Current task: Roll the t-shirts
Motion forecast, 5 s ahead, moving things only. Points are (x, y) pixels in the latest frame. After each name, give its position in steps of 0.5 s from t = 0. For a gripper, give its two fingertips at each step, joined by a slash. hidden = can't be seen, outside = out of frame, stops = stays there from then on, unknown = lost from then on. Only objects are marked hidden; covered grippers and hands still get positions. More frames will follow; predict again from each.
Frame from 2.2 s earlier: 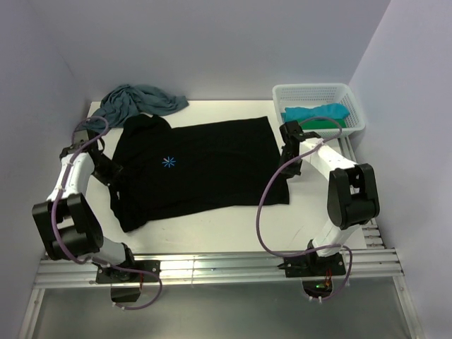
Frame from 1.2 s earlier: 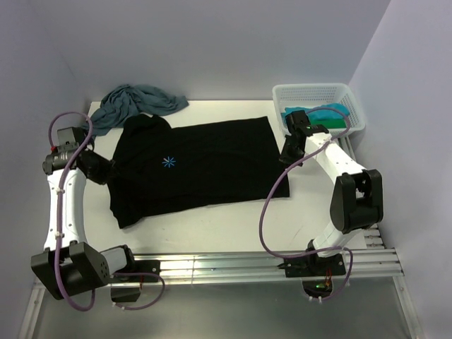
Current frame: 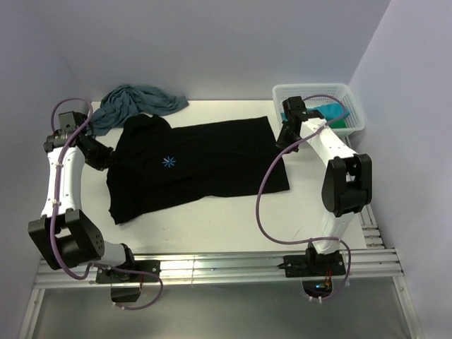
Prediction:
robot's left gripper: (115, 163)/(115, 163) (118, 162)/(118, 162) (117, 163)/(117, 163) (116, 175)/(116, 175) (118, 190)/(118, 190) (119, 187)/(119, 187) (121, 176)/(121, 176) (119, 162)/(119, 162) (120, 162)/(126, 154) (110, 173)/(121, 158) (113, 197)/(123, 180)
robot's right gripper: (281, 153)/(281, 153) (279, 155)/(279, 155) (283, 162)/(283, 162) (290, 173)/(290, 173) (294, 180)/(294, 180) (293, 179)/(293, 179) (288, 169)/(288, 169) (284, 160)/(284, 160) (275, 149)/(284, 153) (278, 169)/(289, 173) (282, 183)/(291, 187)

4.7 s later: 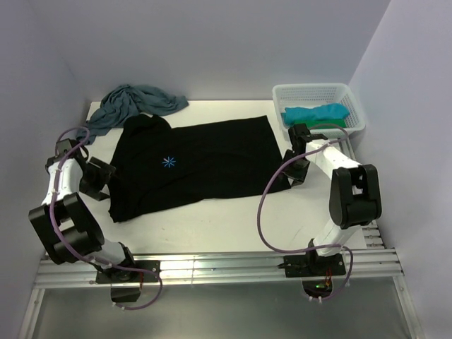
robot's left gripper: (111, 196)/(121, 179) (117, 204)/(126, 187) (115, 204)/(124, 189) (114, 210)/(122, 200) (124, 210)/(124, 210) (106, 206)/(106, 206) (110, 211)/(117, 202) (122, 218)/(128, 209) (120, 212)/(126, 202) (127, 204)/(127, 204) (118, 200)/(118, 200)
robot's right gripper: (281, 181)/(291, 185) (285, 186)/(285, 186) (295, 182)/(295, 182) (297, 181)/(297, 181) (297, 181)/(297, 181) (299, 181)/(299, 181) (296, 178)/(302, 182) (295, 180)/(301, 184) stops

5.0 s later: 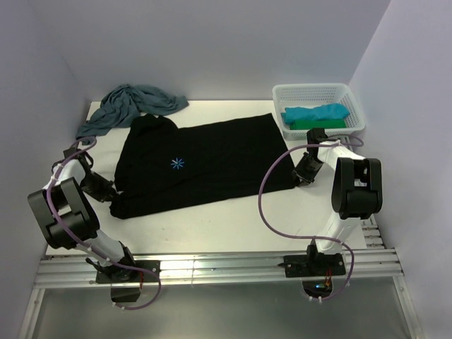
black t-shirt: (198, 163) (198, 163) (198, 163) (197, 163) (197, 163) (197, 163) (197, 163) (197, 163) (198, 153) (203, 164) (205, 168)
robot's left gripper: (118, 200)/(118, 200) (107, 194)/(112, 187) (114, 207)/(120, 198) (119, 215)/(126, 203) (118, 214)/(122, 205) (119, 218)/(123, 209) (123, 216)/(125, 213) (124, 213)/(124, 213) (122, 195)/(122, 195) (119, 184)/(119, 184) (122, 197)/(122, 197)
robot's right gripper: (293, 182)/(298, 185) (292, 181)/(298, 185) (295, 181)/(295, 181) (292, 179)/(292, 179) (290, 177)/(290, 177) (290, 177)/(290, 177) (290, 177)/(290, 177) (291, 178)/(291, 178) (299, 171)/(299, 171) (303, 168)/(303, 168) (305, 175)/(305, 175)

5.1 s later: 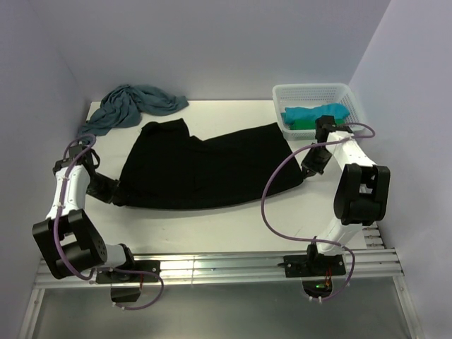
black t-shirt: (206, 168) (206, 172) (207, 176) (208, 180) (208, 180) (208, 180) (207, 180) (203, 178) (199, 177) stops
robot's left gripper: (124, 200)/(124, 200) (133, 224)/(133, 223) (126, 220)/(126, 220) (114, 223)/(125, 207) (106, 168)/(117, 152) (126, 140)/(136, 129) (142, 143)/(143, 142) (124, 153)/(124, 153) (117, 159)/(123, 154) (113, 128)/(123, 120) (128, 126)/(137, 120)
robot's right gripper: (304, 177)/(304, 177) (304, 195)/(304, 195) (307, 200)/(307, 200) (305, 199)/(316, 206) (303, 170)/(314, 177) (294, 159)/(304, 166) (293, 157)/(302, 165) (282, 147)/(292, 154) (256, 123)/(265, 127) (251, 119)/(261, 122) (246, 125)/(256, 128)

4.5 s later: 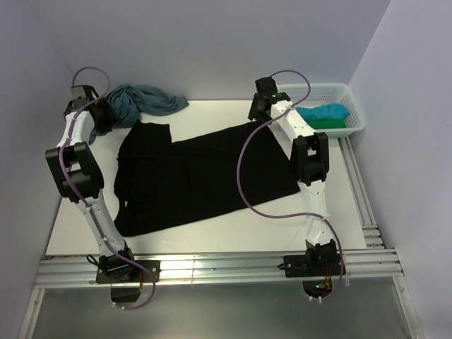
robot's left gripper: (112, 129)/(122, 121) (128, 126)/(137, 120) (134, 124)/(142, 120) (137, 124)/(137, 124) (130, 103)/(130, 103) (135, 106)/(135, 106) (140, 106)/(140, 106) stops
robot's right gripper: (252, 120)/(262, 122) (246, 125)/(256, 128) (245, 125)/(255, 128) (244, 123)/(254, 127) (245, 127)/(256, 130) (281, 150)/(290, 156) (294, 179)/(300, 187) (296, 182)/(301, 190) (300, 178)/(307, 187) (298, 185)/(304, 194) (300, 194)/(300, 194)

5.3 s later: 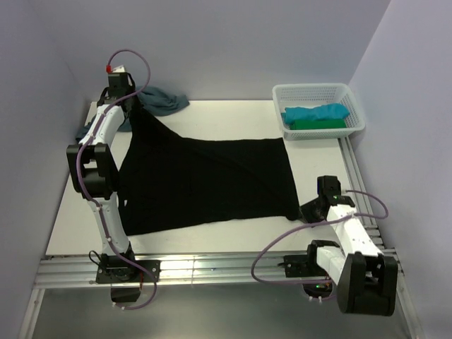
robot's left gripper: (138, 107)/(138, 107) (147, 122)/(147, 122) (147, 101)/(147, 101) (152, 105)/(152, 105) (153, 106)/(153, 106) (153, 106)/(153, 106) stops
robot's right gripper: (298, 217)/(298, 217) (291, 232)/(291, 232) (296, 205)/(306, 215) (294, 157)/(303, 163) (278, 144)/(288, 147) (279, 144)/(288, 146) (282, 145)/(290, 146) (277, 135)/(286, 135) (280, 148)/(289, 149) (280, 146)/(289, 147) (280, 137)/(288, 138)

